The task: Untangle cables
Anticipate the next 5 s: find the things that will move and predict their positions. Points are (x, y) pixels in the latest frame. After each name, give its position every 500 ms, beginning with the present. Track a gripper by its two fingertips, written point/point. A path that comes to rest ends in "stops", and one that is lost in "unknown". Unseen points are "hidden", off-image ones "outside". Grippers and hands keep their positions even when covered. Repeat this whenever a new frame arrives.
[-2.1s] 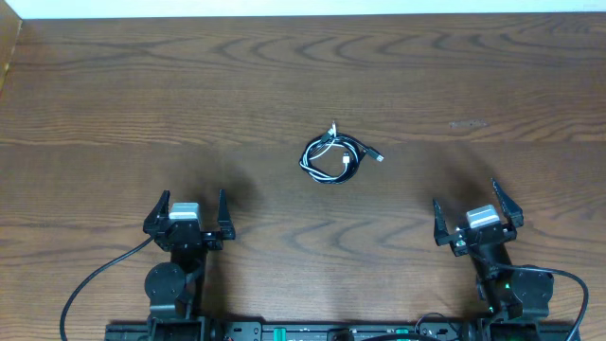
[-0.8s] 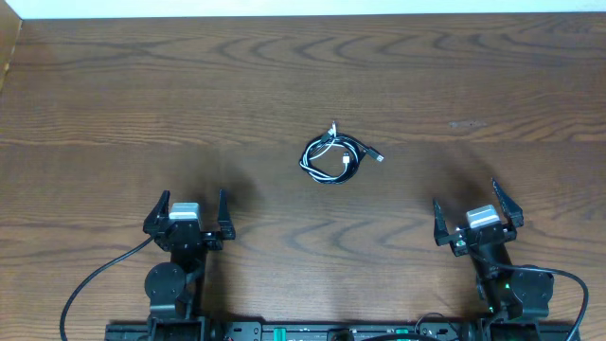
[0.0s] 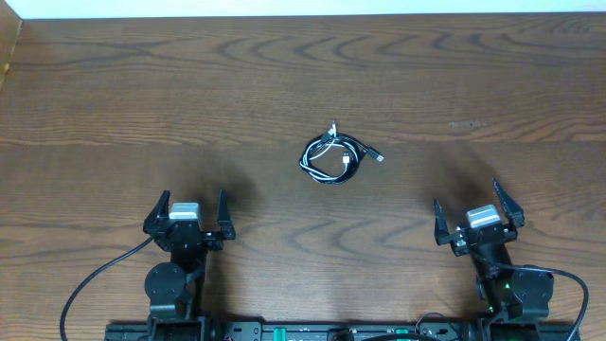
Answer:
robot's left gripper: (170, 192)/(222, 192) (170, 192)/(221, 192) (184, 191)/(233, 196) (190, 145)/(239, 152) (259, 91)/(307, 107) (295, 126)/(337, 134) (285, 147)/(307, 137) (297, 170)/(311, 161) (297, 181)/(310, 171) (302, 177)/(313, 166) (311, 159)/(318, 155)
robot's right gripper: (436, 200)/(489, 182) (435, 200)/(488, 182) (426, 204)/(476, 182) (429, 167)/(478, 142) (424, 115)/(469, 93) (418, 113)/(460, 92) (431, 105)/(463, 99) (432, 103)/(462, 104) stops

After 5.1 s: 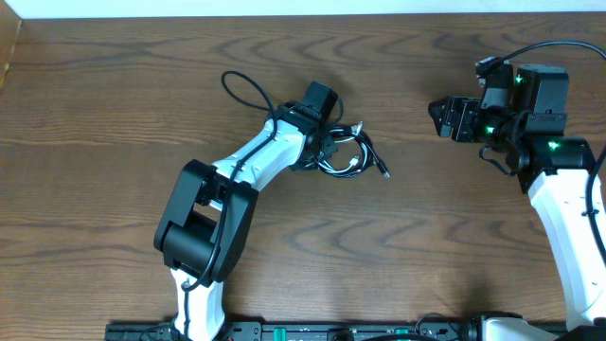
black cable: (347, 152) (350, 151) (350, 151) (349, 150) (346, 147) (348, 138) (346, 124) (339, 115) (350, 113) (359, 113) (348, 130)
white cable: (342, 152) (345, 150) (345, 150) (344, 149) (341, 144) (345, 131) (345, 117) (340, 109) (352, 105) (361, 100) (339, 119)
robot's left gripper: (312, 155)/(321, 151) (307, 145)/(324, 138) (310, 136)/(327, 131) (310, 142)/(322, 138) (315, 140)/(316, 140) (334, 106)/(335, 105) (351, 88)/(352, 88) (357, 84)/(358, 84) (364, 67)/(365, 67) (360, 51)/(361, 51) (331, 73)/(332, 72)
robot's right gripper: (430, 106)/(462, 108) (430, 106)/(462, 108) (430, 106)/(462, 109) (430, 108)/(462, 111) (429, 108)/(462, 111) (409, 101)/(442, 99) (387, 105)/(415, 99) (359, 104)/(379, 102) (344, 120)/(360, 124) (352, 133)/(369, 139) (368, 146)/(386, 153)

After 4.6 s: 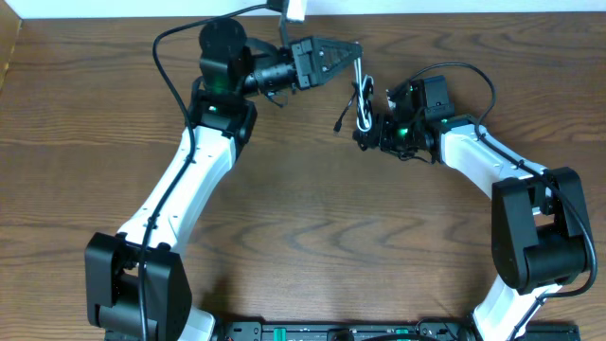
black cable: (362, 114) (345, 134) (328, 150) (324, 146) (323, 145) (324, 144) (327, 141) (331, 137) (342, 138) (353, 139) (356, 139)
white cable: (363, 99) (333, 124) (316, 149) (313, 144) (312, 142) (313, 142) (316, 137) (320, 130) (332, 133) (344, 135) (347, 135)
robot's left gripper: (355, 47)/(355, 48) (319, 92)/(320, 91) (301, 126)/(302, 126) (306, 105)/(308, 104) (307, 114)/(307, 112) (273, 138)/(275, 137) (278, 147)/(279, 145) (286, 138)/(288, 136) (303, 142)/(313, 131) (302, 131)/(312, 119) (320, 142)/(331, 131)
robot's right gripper: (356, 136)/(374, 143) (372, 149)/(391, 156) (353, 135)/(372, 137) (319, 145)/(331, 134) (310, 132)/(325, 123) (313, 109)/(330, 113) (293, 113)/(299, 117) (318, 107)/(318, 107) (331, 131)/(331, 131) (345, 127)/(345, 127) (347, 130)/(347, 130)

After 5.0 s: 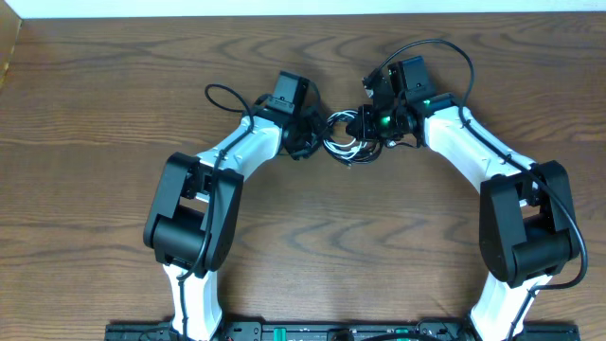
black cable: (356, 139) (355, 138) (356, 136) (359, 135) (363, 121) (363, 114) (349, 112) (339, 109) (339, 110) (337, 116) (322, 125)
white cable: (347, 135) (345, 134) (345, 131) (347, 129) (358, 119) (363, 116) (350, 113) (340, 108) (338, 109) (333, 113) (318, 122)
robot's left gripper: (320, 142)/(331, 131) (324, 141)/(325, 140) (324, 141)/(325, 140) (324, 141)/(326, 140) (337, 111)/(338, 110) (342, 100)/(344, 99) (336, 98)/(337, 97) (318, 93)/(319, 92) (318, 93)/(319, 92) (322, 95)/(323, 94) (293, 115)/(294, 114)
robot's right gripper: (347, 130)/(347, 130) (347, 130)/(347, 130) (394, 83)/(394, 83) (448, 78)/(448, 78) (420, 84)/(435, 86) (392, 95)/(411, 95) (396, 98)/(418, 101) (365, 114)/(385, 117) (344, 114)/(359, 118) (342, 124)/(342, 124) (367, 110)/(367, 110)

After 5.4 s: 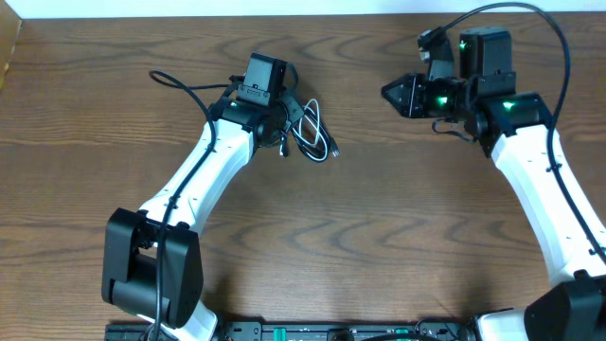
black cable: (310, 132) (330, 126) (341, 147) (345, 160) (346, 159) (346, 158) (344, 159) (338, 160) (337, 154) (344, 144) (344, 138)
white cable: (306, 130) (329, 122) (336, 144) (339, 159) (340, 159) (340, 159) (339, 160) (333, 162) (337, 154) (346, 142) (342, 135)
robot's left gripper: (290, 114)/(291, 113) (315, 105)/(316, 104) (321, 130)/(322, 129) (315, 154)/(317, 153) (314, 155)/(315, 154) (313, 156)/(315, 155) (313, 156)/(314, 155) (307, 144)/(309, 143) (303, 142)/(312, 139) (300, 144)/(313, 140) (302, 142)/(323, 136)
robot's right gripper: (382, 91)/(389, 92) (355, 119)/(366, 120) (351, 134)/(361, 135) (347, 157)/(356, 158) (358, 162)/(367, 162) (353, 165)/(361, 166) (355, 169)/(360, 170) (354, 172)/(354, 172) (342, 155)/(342, 155) (336, 118)/(336, 118) (335, 116)/(335, 116)

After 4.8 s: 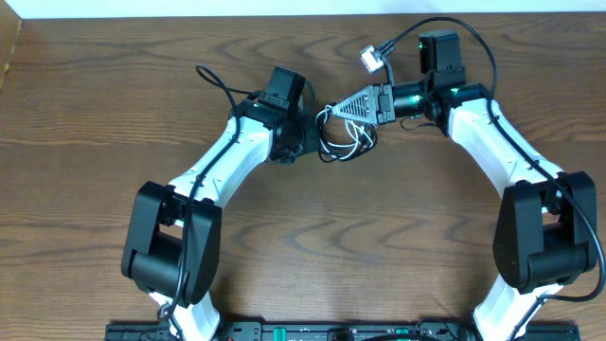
black cable: (347, 137) (341, 140) (337, 142) (334, 143) (334, 143) (328, 145) (325, 143) (325, 143) (336, 139) (391, 126) (368, 128)
white cable: (344, 134) (338, 137) (334, 140) (334, 140) (334, 140) (327, 141) (324, 141) (324, 141) (338, 132) (389, 121) (371, 124)
robot's left gripper: (303, 147)/(319, 142) (303, 134)/(328, 125) (304, 151)/(327, 142) (304, 152)/(325, 143) (303, 152)/(324, 145) (290, 132)/(315, 127) (255, 130)/(277, 119) (266, 144)/(286, 130) (285, 142)/(305, 129) (288, 142)/(308, 130) (301, 141)/(321, 131)
robot's right gripper: (334, 111)/(334, 111) (336, 116)/(336, 116) (334, 98)/(334, 98) (359, 75)/(359, 75) (364, 103)/(370, 108) (339, 133)/(359, 138) (320, 152)/(344, 147) (317, 147)/(317, 147) (341, 104)/(341, 104) (356, 71)/(356, 71) (372, 78)/(372, 78)

